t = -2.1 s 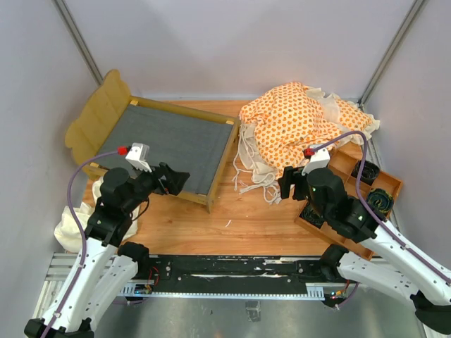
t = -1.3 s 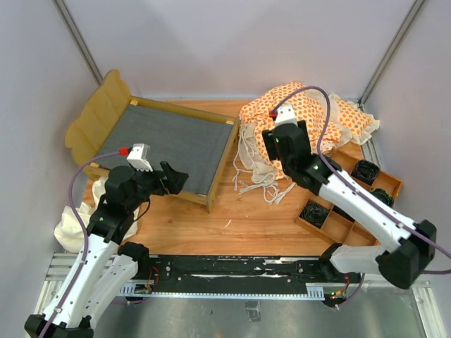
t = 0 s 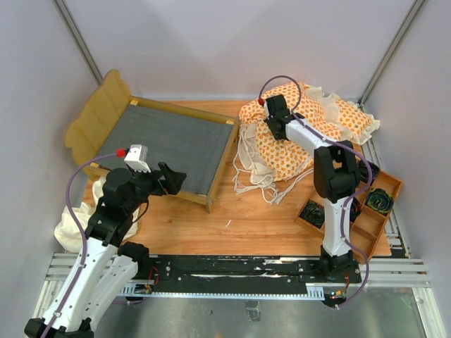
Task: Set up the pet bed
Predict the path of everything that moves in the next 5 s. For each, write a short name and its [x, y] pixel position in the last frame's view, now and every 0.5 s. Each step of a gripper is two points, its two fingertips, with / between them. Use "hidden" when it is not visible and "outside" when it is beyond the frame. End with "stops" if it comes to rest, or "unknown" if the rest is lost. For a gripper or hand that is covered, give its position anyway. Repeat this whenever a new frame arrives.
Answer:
wooden pet bed frame: [152, 142] [152, 142] [152, 142] [152, 142] [154, 142] [164, 142] [196, 134] stops
duck-print mattress with ruffles and ties: [290, 131] [296, 133] [317, 138] [337, 147] [346, 169] [349, 170] [350, 176] [350, 173] [344, 172] [322, 160] [277, 142]
robot's left gripper: [164, 172]/[185, 173] [166, 174]/[187, 174] [191, 148]/[209, 148] [216, 142]/[232, 144] [230, 143]/[241, 146] [241, 151]/[241, 151] [260, 165]/[261, 166] [255, 145]/[269, 158] [268, 157]/[278, 174] [251, 145]/[251, 145] [193, 103]/[194, 103]
robot's right gripper: [283, 135]/[284, 134] [300, 108]/[300, 108] [338, 89]/[339, 89] [379, 104]/[379, 104] [389, 119]/[389, 119] [394, 124]/[394, 124] [400, 127]/[400, 127] [398, 121]/[398, 121] [386, 116]/[387, 116] [364, 114]/[364, 114] [301, 92]/[301, 92]

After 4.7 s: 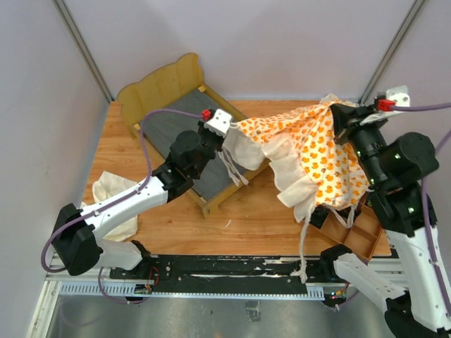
wooden pet bed frame: [196, 134] [196, 134] [196, 134] [196, 134] [196, 134] [196, 134] [196, 134] [198, 135] [216, 144] [225, 148] [225, 149]
duck-print mattress with ruffles and ties: [310, 154] [245, 131] [214, 141] [215, 143] [214, 144] [213, 144] [213, 144] [216, 145] [231, 154] [239, 155] [241, 154]
robot's left gripper: [223, 119]/[224, 120] [160, 91]/[160, 91] [144, 90]/[144, 90] [131, 84]/[131, 84] [113, 96]/[134, 91] [125, 108]/[150, 98] [148, 142]/[171, 135] [163, 166]/[184, 161] [161, 156]/[181, 152] [164, 148]/[182, 146] [182, 157]/[200, 158]
robot's right gripper: [331, 103]/[331, 103] [272, 91]/[272, 91] [216, 111]/[216, 111] [202, 117]/[202, 117] [216, 131]/[232, 123] [270, 136]/[286, 132] [269, 148]/[279, 153] [274, 154]/[276, 155] [300, 151]/[301, 151] [302, 138]/[308, 138] [301, 130]/[317, 132]

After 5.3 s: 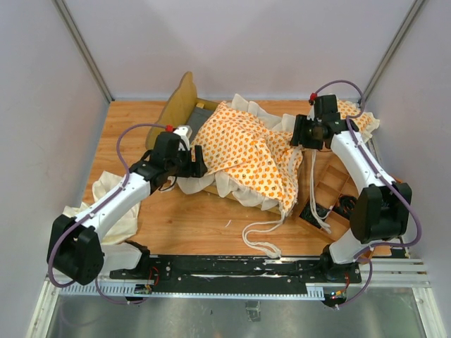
robot's left gripper: [189, 168]/[207, 169] [185, 160]/[185, 160] [187, 162]/[201, 167] [187, 171]/[197, 178] [178, 159]/[178, 159] [178, 153]/[191, 163] [190, 116]/[210, 121] [204, 115]/[224, 117] [210, 126]/[215, 126] [201, 112]/[201, 112] [196, 110]/[202, 111]
robot's right gripper: [291, 144]/[304, 146] [303, 137]/[303, 137] [302, 131]/[302, 131] [300, 131]/[300, 131] [304, 126]/[304, 126] [295, 128]/[310, 129] [278, 167]/[293, 165] [274, 192]/[283, 191] [280, 192]/[280, 192] [278, 185]/[278, 185] [282, 179]/[282, 179]

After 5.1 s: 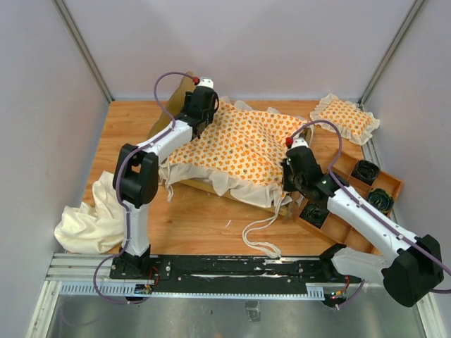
robot's left gripper: [190, 110]/[205, 112] [186, 107]/[210, 109] [173, 163]/[194, 163] [174, 183]/[192, 180] [173, 184]/[190, 179] [172, 181]/[184, 177] [172, 167]/[172, 167] [168, 165]/[168, 165] [161, 178]/[176, 172] [153, 165]/[170, 161] [167, 178]/[178, 174]
robot's right gripper: [283, 181]/[285, 181] [275, 179]/[285, 175] [240, 195]/[245, 183] [234, 193]/[235, 189] [237, 182]/[237, 182] [239, 182]/[239, 182] [246, 180]/[247, 180] [254, 176]/[255, 176] [253, 198]/[258, 191] [276, 175]/[289, 171] [296, 169]/[304, 169]

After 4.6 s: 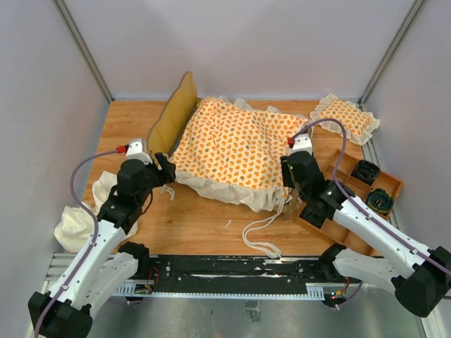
wooden pet bed frame: [225, 149] [225, 147] [224, 138] stops
duck-print mattress with ruffles and ties: [237, 152] [237, 151] [234, 144] [234, 142] [234, 142] [234, 141] stops
robot's left gripper: [157, 168]/[174, 164] [167, 179]/[177, 175] [167, 174]/[176, 170] [157, 174]/[177, 167] [159, 175]/[168, 171] [160, 182]/[169, 176] [158, 183]/[167, 176] [155, 183]/[164, 176] [163, 182]/[171, 180] [169, 182]/[177, 179] [174, 167]/[174, 167]
robot's right gripper: [287, 171]/[299, 169] [295, 169]/[300, 169] [295, 154]/[298, 154] [294, 146]/[304, 145] [240, 172]/[249, 160] [206, 194]/[208, 178] [219, 176]/[219, 176] [226, 177]/[226, 176] [230, 172]/[231, 171] stops

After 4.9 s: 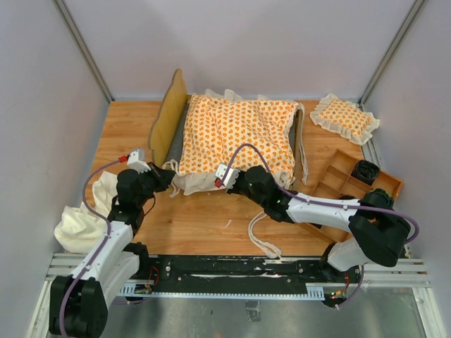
robot's left gripper: [174, 171]/[174, 171] [176, 157]/[176, 157] [178, 133]/[178, 133] [177, 136]/[177, 136] [193, 123]/[193, 123] [189, 117]/[201, 121] [176, 146]/[185, 154] [181, 162]/[186, 176] [183, 166]/[185, 177] [185, 163]/[186, 166] [184, 165]/[186, 175]
robot's right gripper: [229, 174]/[230, 172] [231, 172]/[232, 171] [239, 162]/[240, 161] [245, 156]/[246, 155] [247, 155]/[248, 155] [245, 156]/[246, 155] [249, 153]/[250, 153] stops

